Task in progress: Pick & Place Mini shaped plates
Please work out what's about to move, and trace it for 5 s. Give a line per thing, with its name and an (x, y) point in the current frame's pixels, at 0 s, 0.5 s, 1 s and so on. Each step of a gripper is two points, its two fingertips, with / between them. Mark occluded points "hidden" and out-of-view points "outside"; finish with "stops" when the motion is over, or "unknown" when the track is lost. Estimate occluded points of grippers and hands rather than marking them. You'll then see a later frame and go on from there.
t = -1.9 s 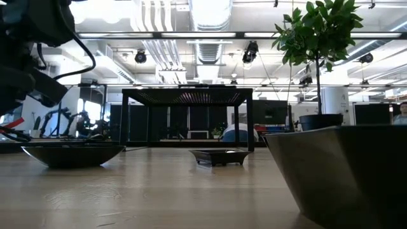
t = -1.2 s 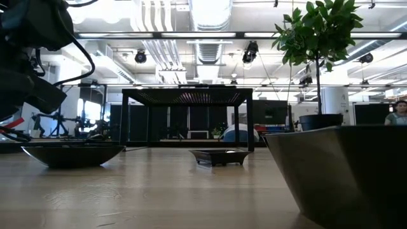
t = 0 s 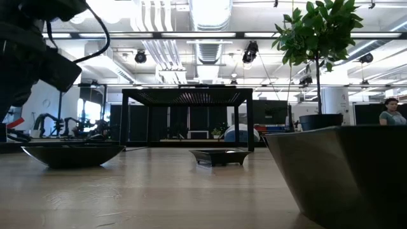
black oblong mini dish: hidden (55, 90) (131, 61) (171, 64) (193, 79) (192, 82) (190, 83) (190, 84) (190, 84) (191, 86) (191, 88)
robot's left gripper: outside (51, 89)/(51, 89) (134, 60)/(134, 60) (168, 58)/(168, 58) (187, 80)/(187, 80) (183, 84)/(183, 84) (183, 84)/(183, 84) (183, 84)/(183, 84) (183, 84)/(183, 84) (181, 85)/(184, 83) (181, 85)/(185, 82)

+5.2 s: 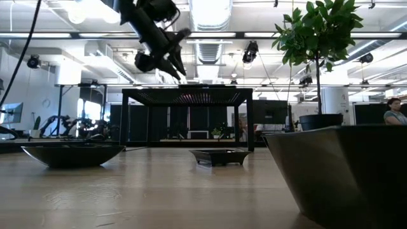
black round shallow plate: (73, 156) (73, 156) (73, 156) (73, 156) (73, 156) (73, 156) (74, 155) (81, 124) (108, 63) (126, 59) (140, 70)
robot's left gripper: (180, 78)/(184, 75) (171, 49)/(174, 45) (130, 69)/(127, 66) (110, 118)/(105, 115) (98, 134)/(91, 132) (95, 148)/(88, 146) (87, 159)/(86, 159) (93, 126)/(93, 126) (117, 59)/(117, 59) (136, 44)/(136, 44) (156, 63)/(156, 63)

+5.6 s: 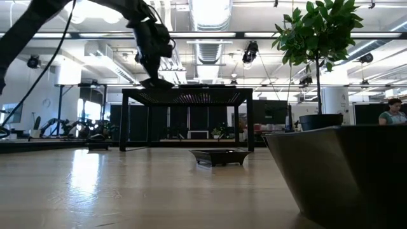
robot's left gripper: (156, 83)/(156, 83) (161, 81)/(161, 81) (163, 82)/(163, 82) (162, 87)/(162, 87) (166, 87)/(166, 87) (165, 87)/(165, 86) (164, 83)/(165, 83) stops

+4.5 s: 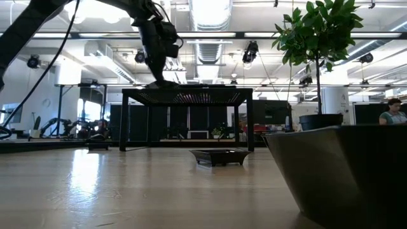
robot's left gripper: (161, 84)/(161, 84) (162, 84)/(162, 84) (162, 84)/(162, 84) (163, 80)/(163, 79) (160, 55)/(161, 55) (146, 42)/(146, 42) (114, 53)/(114, 53) (82, 78)/(82, 78) (72, 106)/(72, 106) (76, 106)/(76, 106) (88, 103)/(93, 103)

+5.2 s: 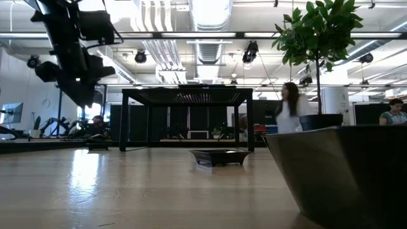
small black footed dish: (98, 146) (98, 146) (98, 146) (98, 146) (98, 146) (98, 146) (97, 145) (98, 138) (106, 112) (118, 82) (143, 60)
robot's left gripper: (84, 108)/(90, 107) (79, 117)/(85, 117) (77, 131)/(84, 131) (83, 140)/(90, 139) (83, 146)/(90, 144) (85, 147)/(88, 147) (88, 145)/(88, 145) (92, 135)/(92, 135) (97, 110)/(97, 110) (111, 80)/(111, 80) (140, 56)/(140, 56)

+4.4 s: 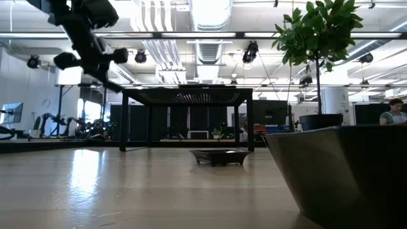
small black footed dish: (113, 87) (138, 60) (165, 62) (180, 71) (189, 78) (190, 81) (190, 83) stops
robot's left gripper: (108, 83)/(108, 83) (134, 59)/(134, 59) (160, 61)/(160, 61) (177, 73)/(177, 73) (182, 77)/(182, 77) (183, 81)/(183, 81) (182, 82)/(185, 80) (179, 74)/(183, 71) (177, 39)/(180, 37) (175, 17)/(176, 16) (172, 12)/(172, 12)
robot's right gripper: outside outside outside outside outside outside outside outside outside outside (321, 49)/(321, 49)

